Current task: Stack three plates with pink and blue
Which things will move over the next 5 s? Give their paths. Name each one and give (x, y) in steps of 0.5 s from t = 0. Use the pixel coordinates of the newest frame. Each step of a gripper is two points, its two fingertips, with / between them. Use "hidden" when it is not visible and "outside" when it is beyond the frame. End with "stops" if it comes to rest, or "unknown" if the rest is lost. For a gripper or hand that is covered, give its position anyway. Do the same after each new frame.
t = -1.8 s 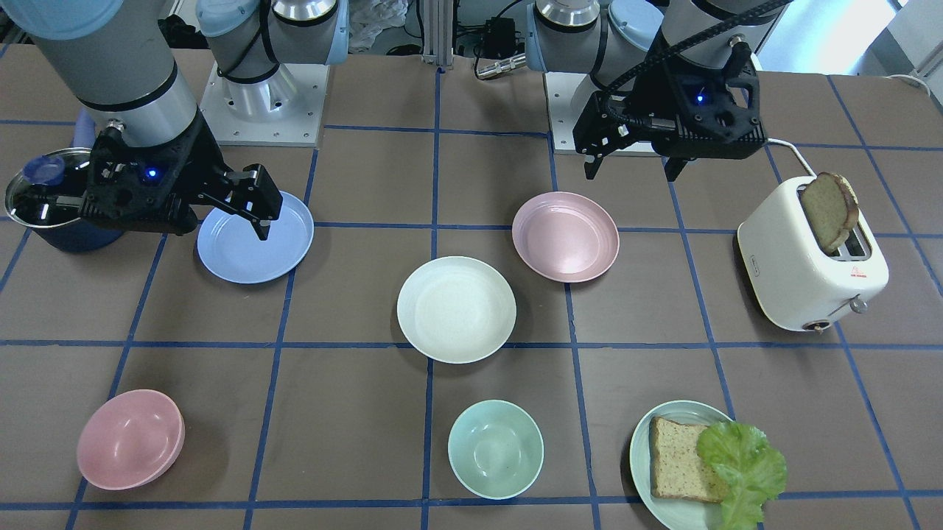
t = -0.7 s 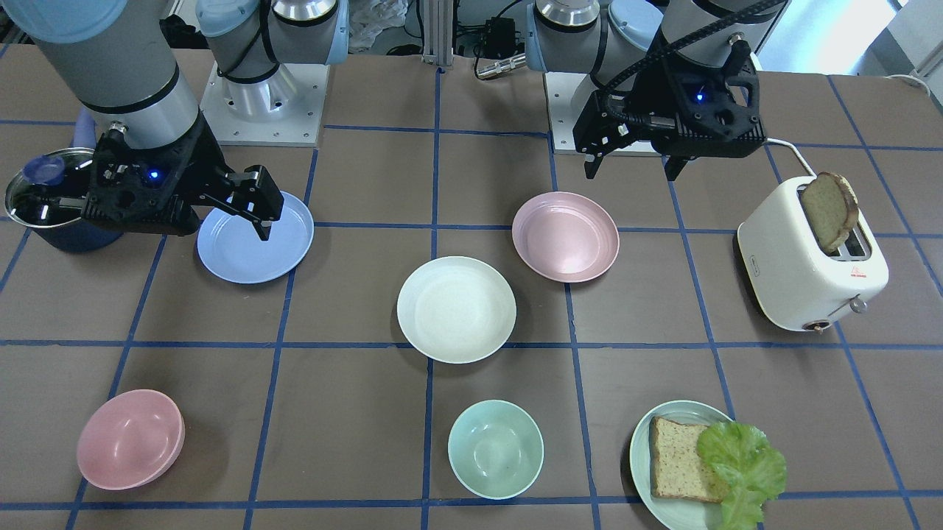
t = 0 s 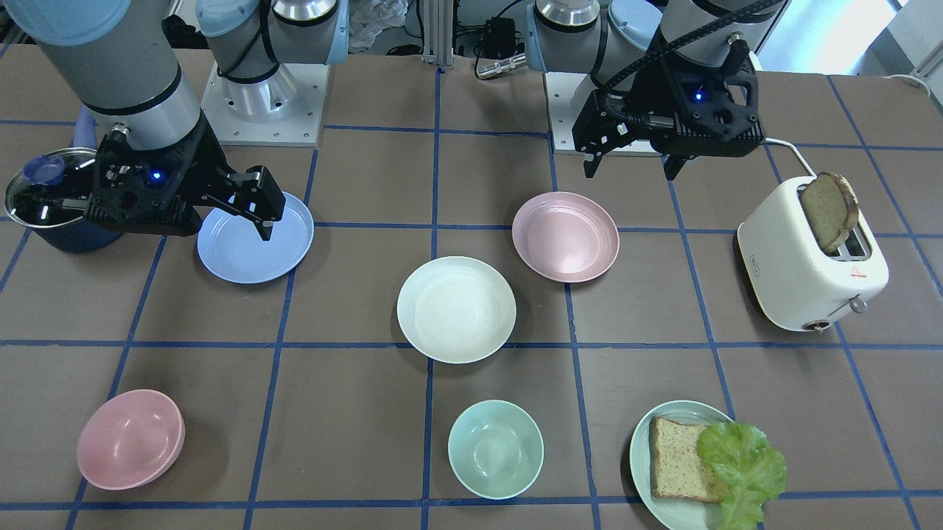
robot's left gripper: (665, 173)/(592, 171) (665, 172)/(592, 170) (665, 171)/(592, 169) (664, 171)/(591, 169) (661, 167)/(589, 164) (615, 181)/(550, 177) (560, 209)/(505, 204) (545, 223)/(498, 217) (539, 223)/(506, 218) (532, 223)/(512, 220) (522, 225)/(520, 224)

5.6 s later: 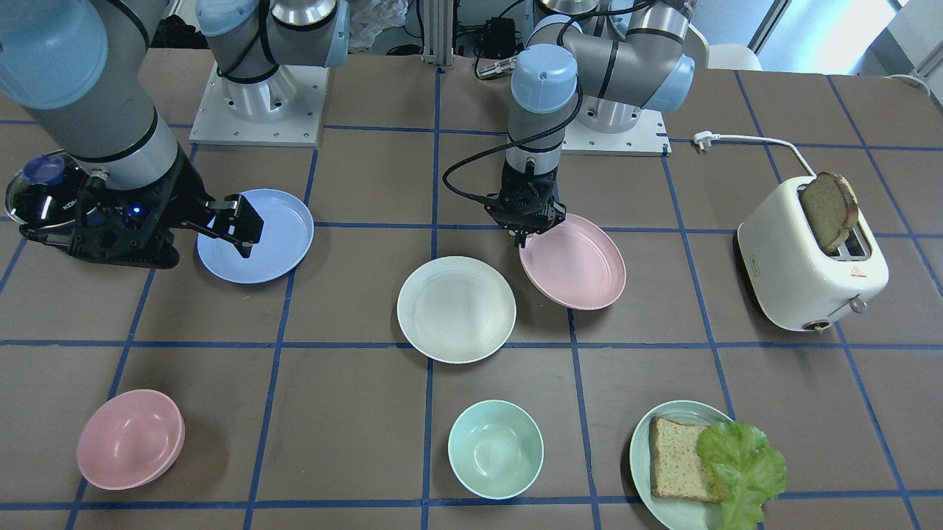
pink plate: (572, 262) (554, 283) (497, 302) (473, 303) (461, 300) (457, 306) stops
robot's left gripper: (521, 244)/(519, 244) (503, 268)/(501, 267) (433, 290)/(431, 290) (404, 289)/(401, 289) (406, 286)/(404, 285) (417, 292)/(396, 290) (448, 283)/(392, 278) (511, 246)/(449, 238) (572, 196)/(504, 190) (612, 175)/(543, 173) (622, 183)/(552, 183)
robot's right gripper: (248, 250)/(176, 245) (232, 248)/(164, 244) (210, 238)/(144, 234) (208, 222)/(148, 218) (217, 220)/(163, 216) (221, 225)/(169, 221) (217, 224)/(165, 220) (219, 225)/(168, 221) (226, 226)/(177, 220) (229, 228)/(185, 222) (219, 229)/(202, 227)

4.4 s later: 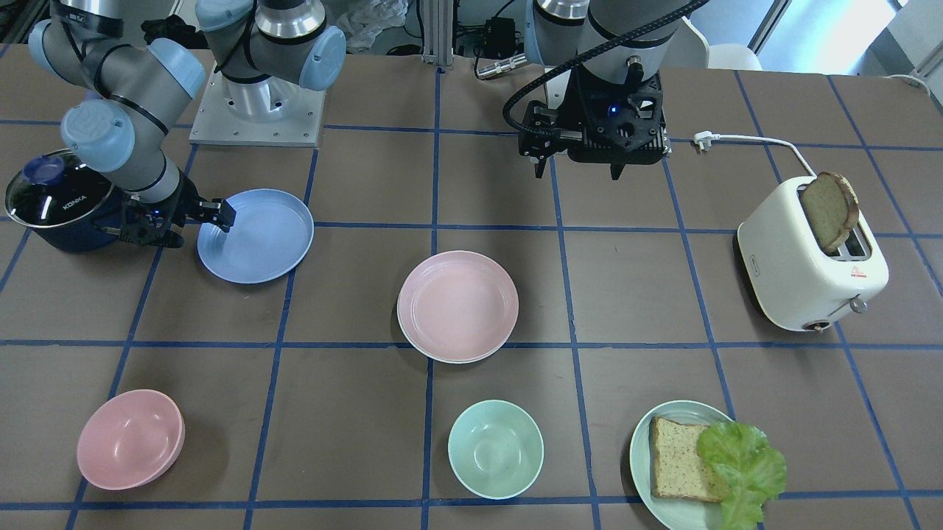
blue plate: (255, 236) (252, 236) (256, 239) (260, 242) (263, 244) (264, 243) (316, 268) (388, 303) (424, 310) (447, 309) (452, 304)
robot's left gripper: (610, 174)/(541, 173) (621, 183)/(551, 183) (624, 183)/(554, 183) (625, 182)/(555, 182) (626, 181)/(555, 181) stops
robot's right gripper: (229, 227)/(184, 222) (221, 229)/(200, 227) (215, 230)/(208, 229) (216, 234)/(209, 233) (218, 233)/(215, 232) (214, 229)/(212, 229) (254, 239)/(252, 238) (335, 278)/(332, 277) (391, 289)/(389, 288) (396, 283)/(393, 282) (396, 279)/(393, 279)

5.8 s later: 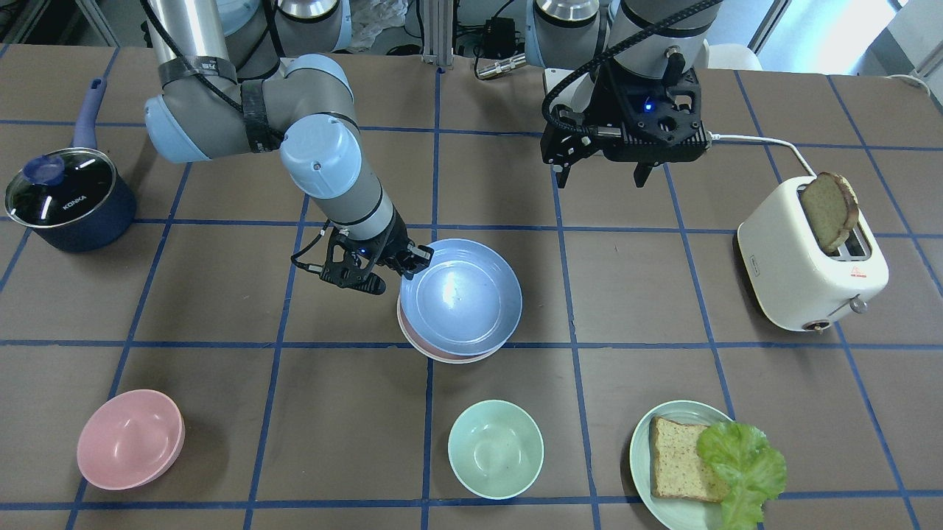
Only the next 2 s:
robot's right gripper: (409, 273)/(407, 272) (417, 274)/(403, 270) (397, 299)/(348, 291) (318, 301)/(253, 297) (264, 270)/(189, 267)

